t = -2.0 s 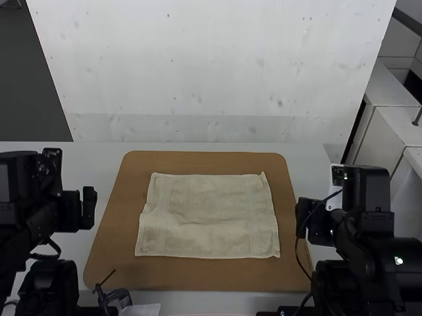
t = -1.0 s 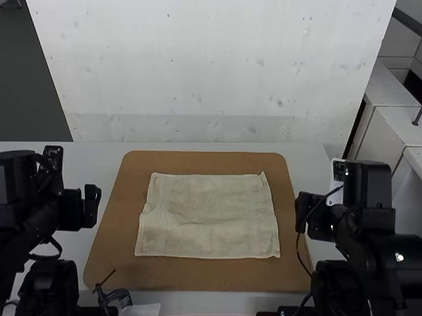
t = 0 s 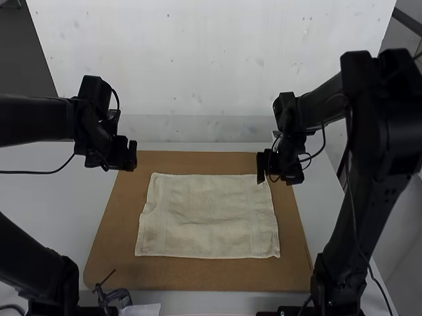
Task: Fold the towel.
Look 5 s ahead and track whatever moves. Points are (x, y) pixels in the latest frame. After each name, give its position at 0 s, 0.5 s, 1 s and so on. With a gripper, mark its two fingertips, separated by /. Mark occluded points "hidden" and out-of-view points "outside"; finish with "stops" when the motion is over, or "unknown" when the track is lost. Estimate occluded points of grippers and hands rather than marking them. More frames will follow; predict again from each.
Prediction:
beige towel: (208, 216) (208, 216) (208, 216) (208, 216) (209, 214) (211, 207) (211, 181) (210, 182) (211, 196) stops
left gripper: (134, 167)/(112, 167) (136, 167)/(111, 168) (142, 169)/(116, 169) (153, 177)/(128, 174) (158, 183)/(143, 181) (157, 177)/(150, 176) (156, 144)/(153, 144) (154, 162)/(151, 162) (151, 189)/(148, 188) (152, 186)/(149, 186) (155, 184)/(153, 183)
right gripper: (258, 184)/(288, 184) (252, 177)/(277, 176) (256, 181)/(258, 181) (255, 182)/(258, 182) (255, 179)/(258, 179) (257, 165)/(259, 165) (257, 139)/(260, 140) (261, 150)/(264, 151) (268, 179)/(271, 179) (268, 186)/(271, 186) (265, 181)/(268, 181)

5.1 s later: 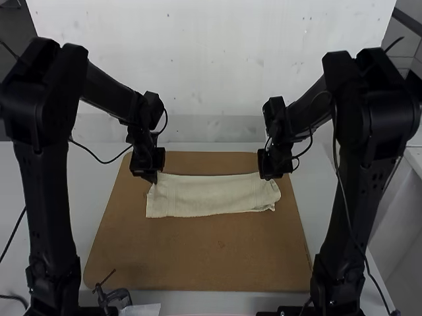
beige towel: (211, 195) (211, 197) (210, 198) (223, 197) (255, 193) (249, 190) (237, 189) (232, 191) (229, 190) stops
left gripper: (156, 184)/(154, 183) (156, 173)/(142, 175) (155, 162)/(131, 167) (153, 155)/(123, 161) (150, 151)/(119, 158) (147, 152)/(116, 160) (144, 155)/(113, 163) (140, 159)/(109, 166) (139, 160)/(108, 168) stops
right gripper: (264, 179)/(268, 180) (265, 186)/(268, 186) (265, 193)/(269, 192) (279, 193)/(283, 193) (311, 184)/(315, 184) (271, 174)/(275, 174) (221, 166)/(227, 166) (205, 169)/(221, 169) (209, 161)/(215, 162) (211, 182)/(214, 183) (203, 187)/(210, 187)

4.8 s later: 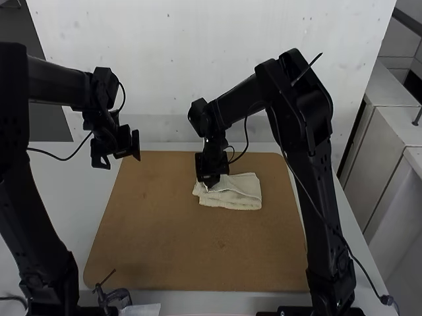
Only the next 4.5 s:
left gripper: (140, 161)/(109, 169) (139, 166)/(108, 174) (133, 155)/(102, 164) (124, 133)/(94, 143) (113, 128)/(87, 136) (96, 132)/(79, 137) (86, 170)/(80, 171) (93, 198)/(89, 198) (98, 203)/(94, 203) (98, 203)/(94, 203)
right gripper: (206, 187)/(210, 188) (198, 186)/(211, 185) (224, 174)/(238, 173) (271, 154)/(283, 155) (299, 166)/(307, 167) (306, 182)/(312, 183) (304, 192)/(309, 193) (303, 211)/(307, 211) (299, 209)/(303, 209) (299, 209)/(303, 209)

